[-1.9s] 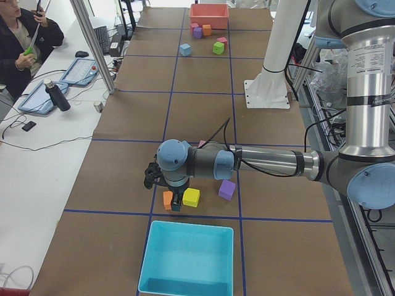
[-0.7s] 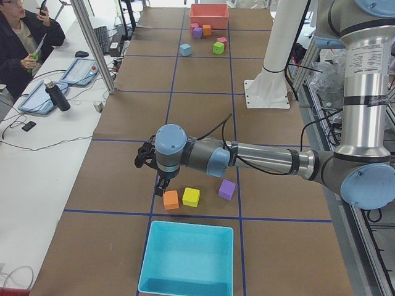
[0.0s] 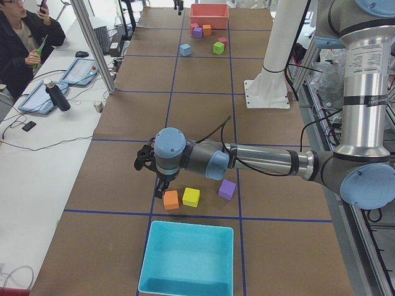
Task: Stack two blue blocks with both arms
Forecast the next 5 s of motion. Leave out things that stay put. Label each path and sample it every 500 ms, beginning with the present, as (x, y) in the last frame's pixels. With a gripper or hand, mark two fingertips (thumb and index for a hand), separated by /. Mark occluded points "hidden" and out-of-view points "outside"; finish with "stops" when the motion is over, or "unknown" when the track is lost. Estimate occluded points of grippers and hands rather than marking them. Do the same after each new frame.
light blue block: (185, 50) (185, 50) (185, 50) (185, 50) (183, 51) (181, 51) (181, 56) (187, 69) (194, 82) (197, 87) (198, 88)
hand on the left: (36, 51)/(41, 57) (37, 54)/(42, 59) (38, 57)/(44, 60) (36, 55)/(44, 57) (37, 56)/(45, 58) (38, 58)/(46, 60) stops
robot's right gripper: (180, 20)/(176, 15) (182, 42)/(176, 36) (184, 47)/(179, 41) (186, 50)/(181, 44) (188, 52)/(184, 48) (185, 52)/(182, 48) (180, 56)/(179, 52) (187, 72)/(188, 68) (194, 87)/(195, 82) (198, 91)/(198, 85) (196, 90)/(196, 81)

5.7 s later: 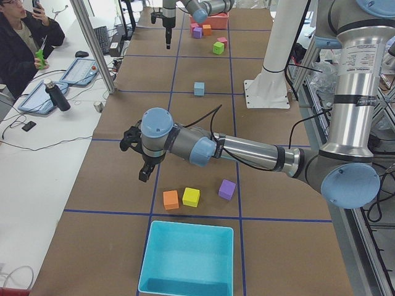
robot's left gripper: (147, 178)/(158, 159) (141, 154)/(149, 135) (159, 146)/(158, 128) (175, 151)/(172, 136) (186, 151)/(182, 138) (190, 154)/(184, 142) (189, 154)/(183, 142) (189, 150)/(183, 138) (190, 147)/(184, 134) (185, 147)/(179, 135) (180, 151)/(174, 139)
robot's right gripper: (168, 48)/(169, 41) (165, 21)/(164, 16) (175, 10)/(173, 4) (185, 9)/(183, 3) stops

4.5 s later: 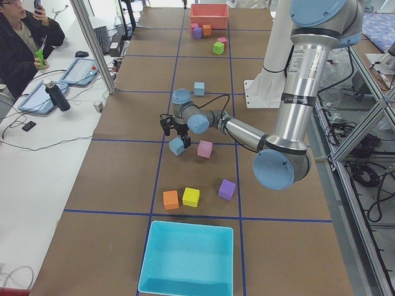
light blue block: (177, 146) (177, 146) (177, 145) (178, 142) (174, 114) (178, 84) (186, 78) (192, 79) (197, 80) (199, 80) (201, 81)
robot's left gripper: (185, 147)/(180, 135) (180, 151)/(174, 139) (180, 153)/(174, 142) (179, 148)/(175, 140) (172, 114)/(170, 107) (177, 87)/(176, 80) (183, 82)/(184, 76) (192, 83)/(193, 77) (195, 84)/(197, 78) (199, 85)/(200, 79) (199, 85)/(201, 78)

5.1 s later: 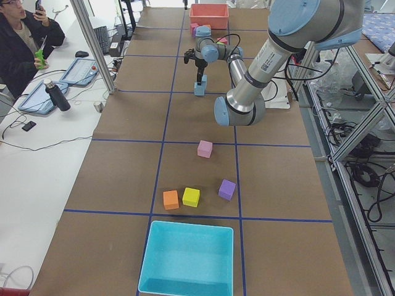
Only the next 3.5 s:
robot's left gripper: (199, 85)/(201, 77) (192, 77)/(195, 67) (167, 93)/(173, 82) (153, 145)/(162, 131) (164, 196)/(170, 177) (177, 212)/(180, 190) stops
robot's right gripper: (187, 10)/(185, 4) (187, 10)/(185, 4) (189, 10)/(187, 4) (194, 8)/(193, 2) stops

